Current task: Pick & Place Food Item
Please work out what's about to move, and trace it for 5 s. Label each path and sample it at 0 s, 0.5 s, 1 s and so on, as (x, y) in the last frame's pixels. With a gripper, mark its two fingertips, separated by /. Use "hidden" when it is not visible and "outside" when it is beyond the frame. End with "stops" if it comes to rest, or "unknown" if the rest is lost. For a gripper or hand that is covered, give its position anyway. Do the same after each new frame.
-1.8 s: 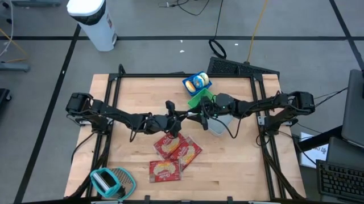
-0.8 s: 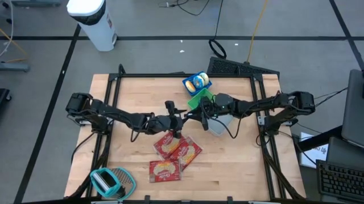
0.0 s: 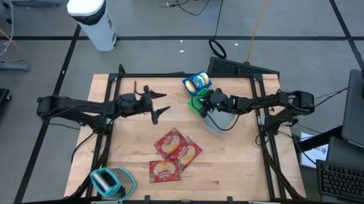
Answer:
red food packet: (169, 143) (169, 143) (169, 143) (169, 143) (169, 143) (170, 143) (169, 136) (174, 121) (177, 118) (180, 118) (182, 118)
robot's left gripper: (168, 95)/(171, 107) (162, 95)/(166, 104) (162, 95)/(166, 104) (165, 123)/(164, 133) (160, 133)/(162, 142) (160, 138)/(161, 147) (160, 138)/(160, 139) (162, 117)/(163, 117) (169, 115)/(169, 115) stops
robot's right gripper: (199, 100)/(200, 99) (204, 98)/(206, 97) (200, 101)/(203, 98) (197, 102)/(201, 97) (197, 102)/(201, 97) (197, 102)/(201, 98) (197, 102)/(201, 98) (193, 105)/(196, 101) (189, 116)/(190, 111) (190, 120)/(190, 114) (190, 116)/(190, 116)

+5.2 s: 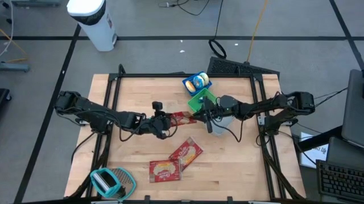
red food packet: (183, 118) (186, 114) (202, 112) (216, 113) (224, 115) (222, 119) (216, 121) stops
robot's left gripper: (172, 113)/(172, 116) (172, 115)/(173, 127) (167, 109)/(169, 120) (167, 104)/(170, 114) (166, 103)/(169, 113) (166, 103)/(170, 113) (166, 103)/(170, 113) (166, 103)/(170, 113) (166, 103)/(170, 113) (167, 102)/(170, 112) (164, 135)/(163, 144)
robot's right gripper: (190, 117)/(190, 116) (193, 112)/(193, 112) (213, 110)/(213, 110) (225, 103)/(225, 103) (234, 107)/(234, 107) (225, 118)/(225, 118) (218, 118)/(218, 118) (219, 113)/(220, 113) (220, 114)/(222, 109) (216, 111)/(219, 105) (204, 106)/(206, 99)

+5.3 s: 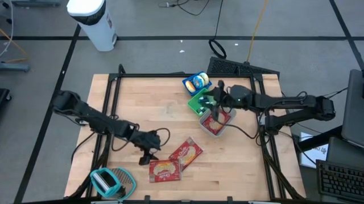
red food packet: (166, 171) (166, 171) (167, 156) (168, 142) (172, 123) (175, 114) (176, 111) (176, 109) (180, 107) (196, 109) (222, 115)
robot's left gripper: (161, 150)/(158, 160) (156, 159)/(154, 169) (153, 161)/(153, 163) (155, 142)/(155, 142) (161, 116)/(161, 116) (164, 104)/(164, 104) (166, 103)/(166, 103) (166, 102)/(166, 103) (164, 99)/(167, 107) (156, 99)/(160, 109) (159, 98)/(163, 107)
robot's right gripper: (200, 102)/(202, 94) (201, 103)/(203, 95) (200, 109)/(202, 101) (200, 111)/(201, 104) (198, 113)/(199, 107) (188, 116)/(190, 108) (184, 114)/(186, 109) (185, 112)/(185, 111) (187, 109)/(187, 108) (208, 108)/(208, 108) (231, 112)/(231, 112)

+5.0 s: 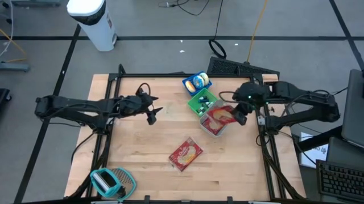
red food packet: (222, 115) (218, 123) stops
red food packet: (185, 154) (185, 154) (185, 154) (185, 154) (185, 154) (185, 154) (185, 154) (186, 154) (185, 153) (176, 133) (169, 117)
robot's left gripper: (159, 98)/(163, 107) (160, 98)/(164, 107) (160, 98)/(164, 107) (160, 99)/(164, 107) (160, 99)/(164, 107) (165, 114)/(167, 122) (174, 145)/(172, 155) (175, 149)/(175, 158) (173, 152)/(173, 153) (165, 126)/(165, 126) (157, 112)/(157, 112)
robot's right gripper: (231, 112)/(231, 112) (225, 122)/(226, 121) (219, 123)/(219, 122) (218, 119)/(220, 114) (219, 107)/(221, 102) (195, 104)/(196, 98) (192, 112)/(191, 105) (190, 115)/(190, 109) (191, 115)/(191, 110) (198, 108)/(199, 103) (198, 107)/(200, 103)

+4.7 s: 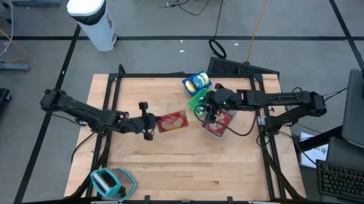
red food packet: (172, 121) (167, 114) (169, 115) (170, 115) (171, 113) (172, 113) (173, 113) (185, 111) (206, 109) (220, 114) (219, 122)
robot's left gripper: (161, 118)/(161, 118) (156, 109)/(156, 109) (160, 107)/(160, 107) (160, 106)/(160, 106) (160, 105)/(160, 105) (161, 107)/(161, 107) (161, 106)/(161, 107) (150, 97)/(153, 108) (145, 99)/(149, 111) stops
robot's right gripper: (201, 105)/(203, 101) (195, 107)/(196, 103) (186, 111)/(187, 104) (183, 119)/(183, 112) (183, 116)/(183, 109) (183, 113)/(183, 109) (183, 111)/(183, 111) (191, 104)/(191, 104) (214, 106)/(214, 106) (228, 110)/(228, 110) (225, 120)/(225, 120)

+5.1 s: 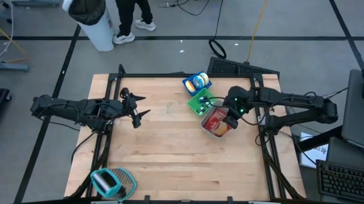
robot's left gripper: (146, 98)/(151, 110) (146, 98)/(151, 109) (145, 97)/(150, 108) (145, 95)/(149, 107) (137, 99)/(139, 111) (138, 105)/(139, 116) (142, 109)/(142, 120) stops
robot's right gripper: (224, 121)/(224, 121) (221, 120)/(222, 118) (221, 116)/(224, 109) (226, 109)/(228, 101) (240, 104)/(243, 96) (247, 104)/(249, 96) (239, 107)/(241, 98) (234, 109)/(235, 100) (231, 118)/(230, 108) (227, 116)/(229, 107) (227, 116)/(228, 107)

